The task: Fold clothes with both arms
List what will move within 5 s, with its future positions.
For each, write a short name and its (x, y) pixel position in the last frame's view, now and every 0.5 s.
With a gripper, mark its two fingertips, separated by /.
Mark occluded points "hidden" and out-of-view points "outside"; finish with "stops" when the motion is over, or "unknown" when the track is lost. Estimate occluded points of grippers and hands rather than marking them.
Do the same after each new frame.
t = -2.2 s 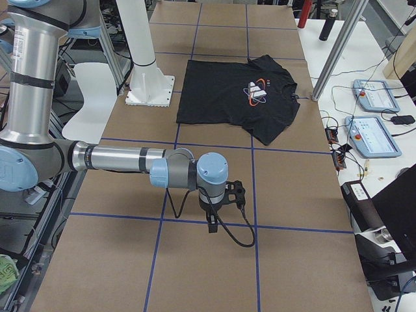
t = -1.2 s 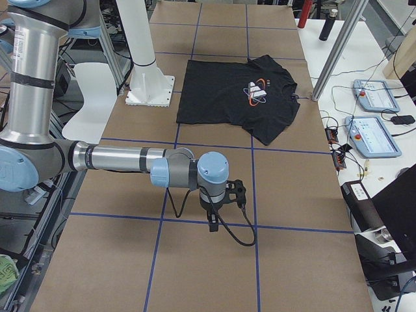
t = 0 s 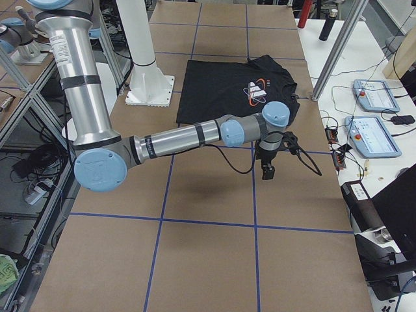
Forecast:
robot's right gripper: (258, 159)/(264, 178) (268, 136)/(273, 152) (269, 129)/(271, 144) (266, 133)/(267, 146) (266, 138)/(267, 148) (266, 140)/(267, 148) (266, 141)/(267, 147) (267, 142)/(267, 142) (271, 132)/(271, 133) (273, 110)/(273, 110) (273, 98)/(273, 98)

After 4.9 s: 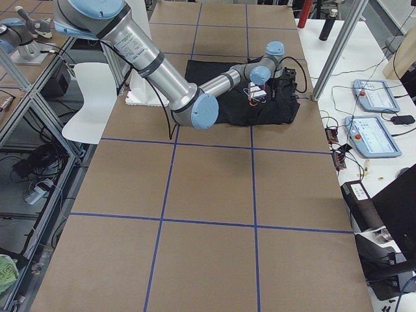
robot's left gripper: outside outside outside outside outside (264, 10)/(260, 15) (271, 29)/(268, 34) (269, 46)/(267, 52) (268, 51)/(267, 56) stops
robot's right gripper: (273, 100)/(273, 101) (271, 96)/(271, 96) (267, 96)/(267, 96) (265, 95)/(265, 97) (266, 84)/(266, 93) (262, 84)/(263, 94) (252, 108)/(255, 120) (245, 130)/(250, 144) (243, 138)/(249, 153) stops

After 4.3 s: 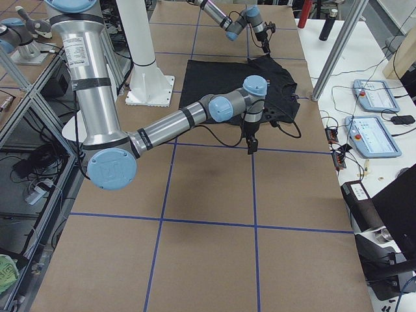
robot's left gripper: (269, 53)/(268, 57) (269, 54)/(268, 57) (268, 55)/(268, 57) (268, 55)/(267, 57) (267, 55)/(267, 57) (267, 56)/(267, 56) (267, 55)/(267, 55) (273, 58)/(273, 58) (270, 71)/(270, 71) (267, 79)/(267, 79) (266, 79)/(268, 80)

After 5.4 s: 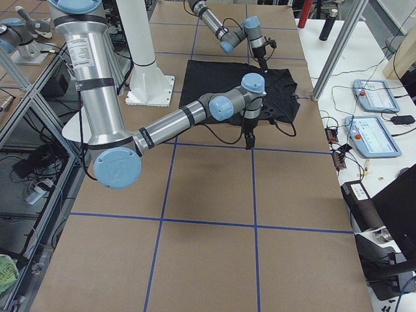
robot's left gripper: (263, 73)/(265, 77) (245, 66)/(246, 69) (221, 59)/(220, 62) (206, 56)/(204, 61) (194, 58)/(192, 63) (191, 59)/(189, 63) stops
robot's right gripper: (244, 133)/(248, 148) (232, 123)/(233, 138) (208, 114)/(207, 128) (188, 110)/(185, 123) (181, 109)/(178, 123) (181, 108)/(178, 121) (181, 108)/(178, 121) (181, 108)/(178, 121) (181, 108)/(178, 121) (181, 108)/(178, 121) (181, 111)/(177, 124)

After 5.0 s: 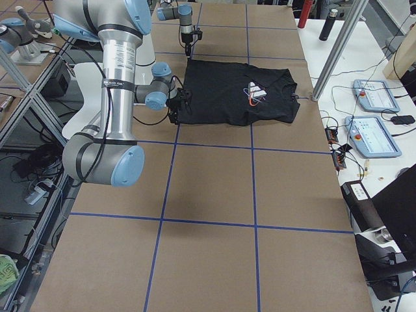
black printed T-shirt: (236, 94) (236, 94) (236, 94) (235, 94) (235, 93) (235, 93) (235, 92) (227, 90) (219, 89) (211, 89) (215, 91)
robot's left gripper: (189, 62)/(189, 62) (189, 61)/(189, 61) (189, 60)/(189, 60) (189, 60)/(189, 60) (189, 60)/(189, 60) (189, 60)/(189, 60) (188, 57)/(188, 57) (180, 47)/(180, 47) (170, 41)/(170, 41) (168, 39)/(168, 39) (181, 40)/(181, 40)
robot's right gripper: (181, 111)/(177, 124) (180, 112)/(177, 125) (181, 112)/(178, 122) (180, 116)/(178, 124) (179, 118)/(178, 124) (178, 121)/(178, 122) (178, 116)/(178, 117) (172, 106)/(172, 106) (150, 91)/(150, 92) (152, 90)/(152, 90) (168, 96)/(168, 96)

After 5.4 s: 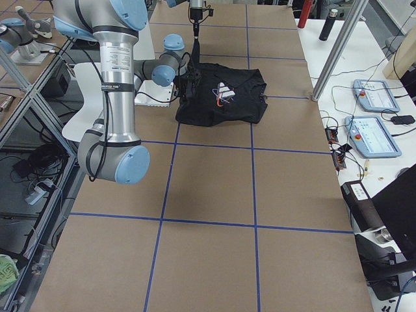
black printed T-shirt: (220, 93) (224, 93) (227, 93) (229, 94) (232, 95) (234, 94) stops
robot's left gripper: (196, 44)/(196, 44) (213, 41)/(213, 41) (230, 44)/(230, 44) (241, 49)/(241, 49) (248, 54)/(248, 54) (252, 56)/(252, 56) (256, 60)/(256, 60) (258, 61)/(258, 61) (260, 59)/(260, 60) (256, 53)/(254, 58) (240, 49)/(238, 53)
robot's right gripper: (184, 98)/(184, 99) (195, 99)/(195, 99) (213, 101)/(213, 101) (228, 105)/(228, 105) (241, 108)/(241, 108) (248, 113)/(248, 113) (253, 116)/(253, 116) (255, 118)/(255, 118) (255, 119)/(255, 120) (256, 114)/(254, 121) (249, 111)/(247, 123)

